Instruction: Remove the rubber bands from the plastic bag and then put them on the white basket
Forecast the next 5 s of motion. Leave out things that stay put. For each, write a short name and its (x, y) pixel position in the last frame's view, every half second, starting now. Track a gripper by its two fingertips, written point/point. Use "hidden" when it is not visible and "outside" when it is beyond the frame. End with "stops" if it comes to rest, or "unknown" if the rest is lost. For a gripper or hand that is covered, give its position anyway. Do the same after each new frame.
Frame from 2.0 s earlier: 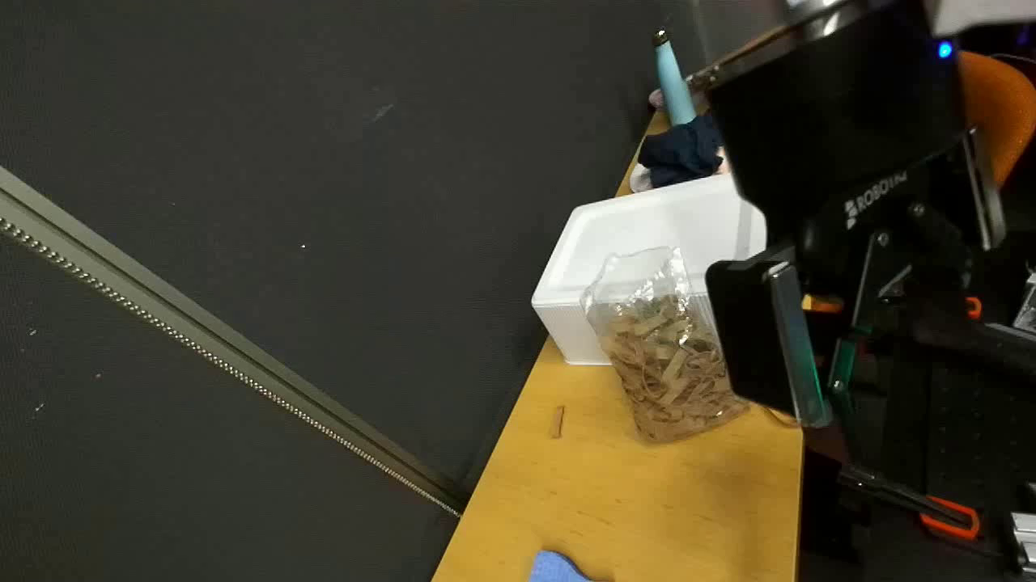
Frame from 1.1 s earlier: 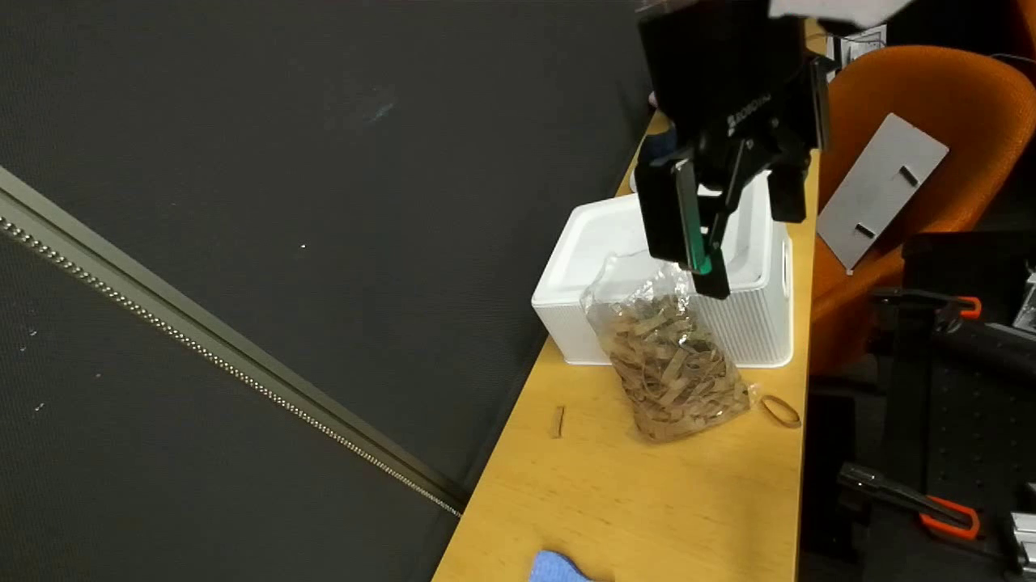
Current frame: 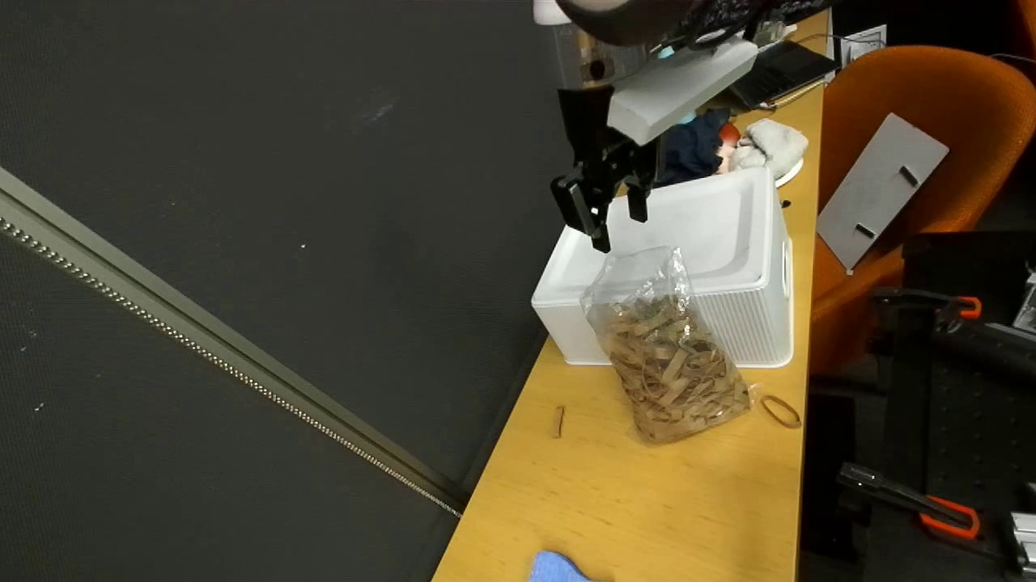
gripper: (637, 218)/(602, 247) (632, 254)/(626, 260) (641, 282)/(640, 282) (660, 300)/(660, 300) (685, 293)/(679, 298) (686, 276)/(660, 300) (662, 265)/(626, 295) (662, 263)/(628, 293) (671, 251)/(637, 280) (656, 257)/(636, 274) (643, 283)/(642, 283)

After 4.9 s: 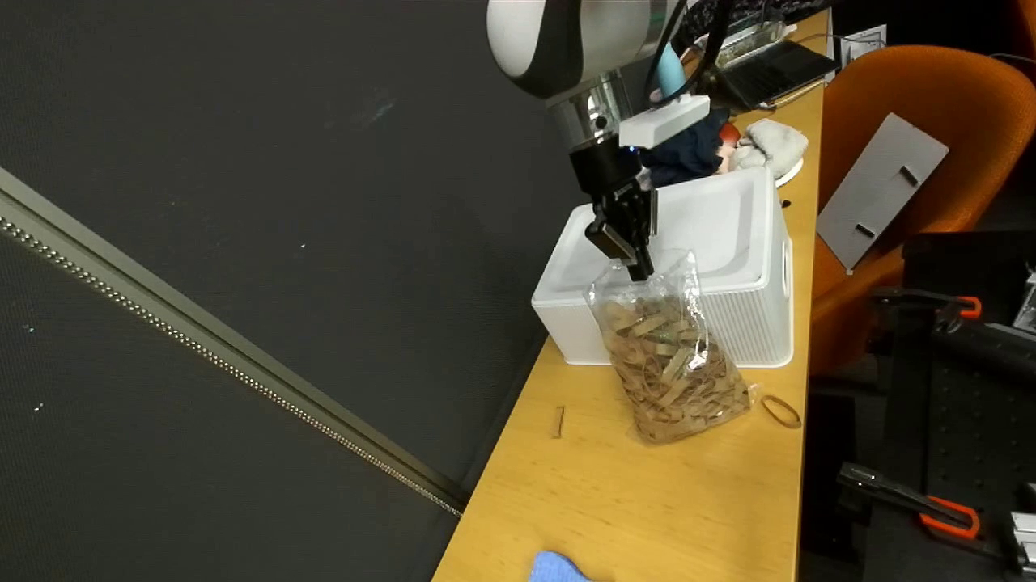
tan rubber band: hidden hidden hidden hidden hidden hidden (677, 335) (673, 324) (669, 311) (664, 297) (666, 253)
tan rubber band: hidden hidden hidden hidden hidden hidden (669, 339) (665, 329) (661, 315) (656, 302) (657, 256)
gripper: (647, 275)/(641, 280) (642, 302)/(642, 302) (654, 313)/(654, 313) (669, 315)/(662, 325) (686, 308)/(666, 340) (690, 305)/(666, 344) (694, 311)/(671, 346) (695, 325)/(687, 338) (685, 324)/(684, 325) (664, 298)/(663, 299) (650, 258)/(649, 259)

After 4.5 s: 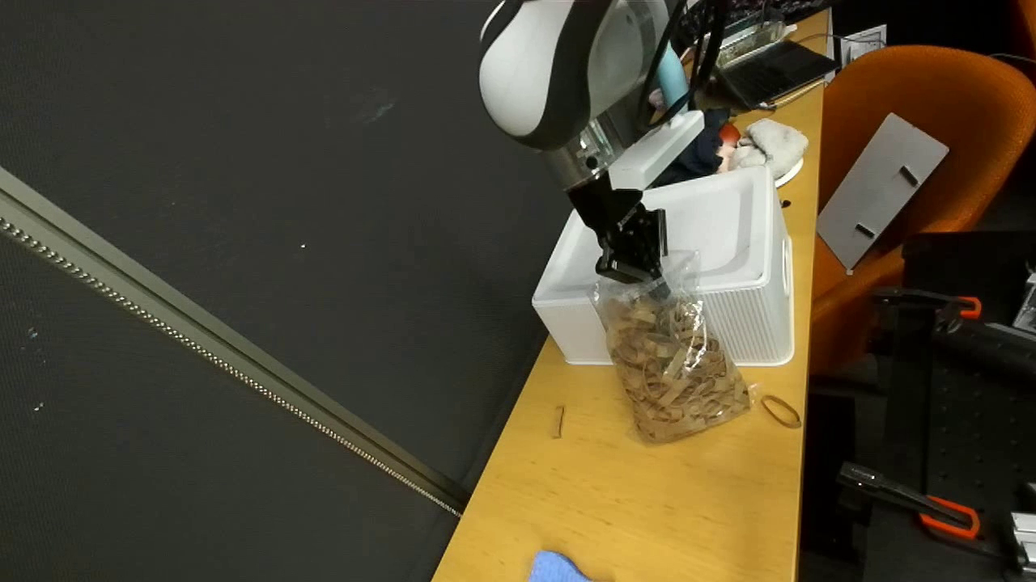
tan rubber band: (664, 296) (666, 250) (668, 203) (673, 171) (686, 192) (691, 207) stops
tan rubber band: (656, 301) (657, 253) (659, 206) (664, 173) (677, 198) (679, 227) (680, 236) stops
gripper: (663, 296)/(662, 297) (649, 256)/(648, 256) (653, 201)/(653, 202) (686, 157)/(686, 157) (692, 190)/(691, 190) (688, 180)/(668, 202) (661, 190)/(627, 230) (636, 240)/(615, 270) (639, 283)/(636, 287) (630, 303)/(630, 303) (653, 283)/(653, 283)

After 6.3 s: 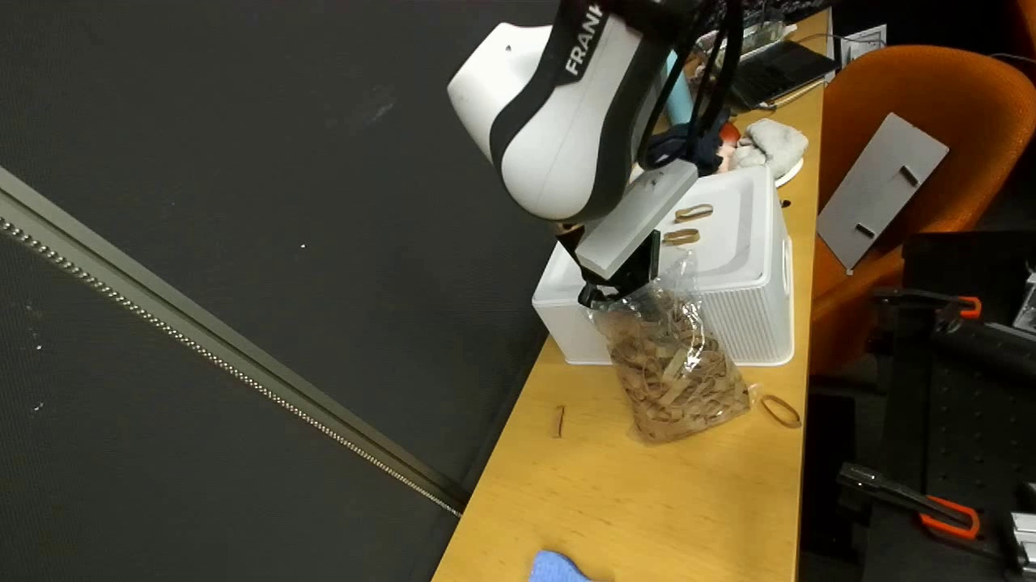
clear plastic bag of rubber bands: (669, 354) (669, 355) (669, 357) (669, 357) (668, 356) (666, 354) (636, 356) (593, 360) stops
tan rubber band: hidden hidden hidden (670, 331) (665, 329) (657, 325) (635, 310) (605, 281) (589, 239) (635, 208) (690, 191)
tan rubber band: hidden hidden hidden (654, 339) (649, 337) (639, 333) (616, 318) (585, 289) (567, 247) (613, 214) (666, 201)
gripper: (648, 310)/(648, 310) (656, 312)/(651, 317) (669, 305)/(640, 336) (680, 305)/(636, 349) (677, 311)/(636, 351) (660, 326)/(644, 341) (632, 321)/(631, 322) (593, 281)/(592, 281) (581, 249)/(579, 250) (628, 204)/(626, 205) (683, 192)/(682, 193)

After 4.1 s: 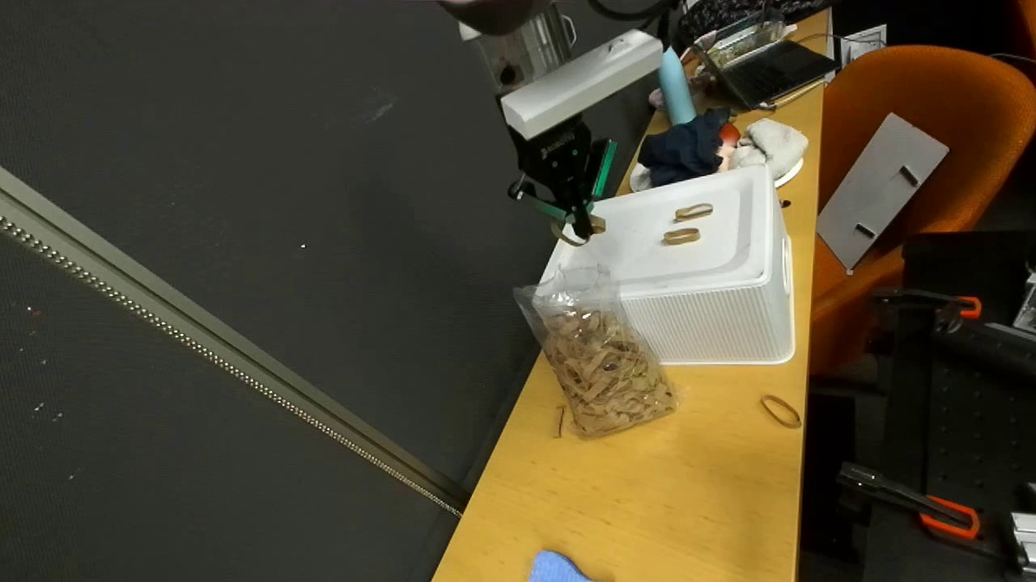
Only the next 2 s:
tan rubber band: (592, 225) (650, 201) (701, 199) (722, 213) (722, 213)
tan rubber band: (570, 233) (628, 208) (672, 217) (683, 252) (683, 254)
gripper: (586, 233)/(584, 234) (647, 201)/(646, 202) (689, 189)/(683, 193) (704, 179)/(665, 202) unknown

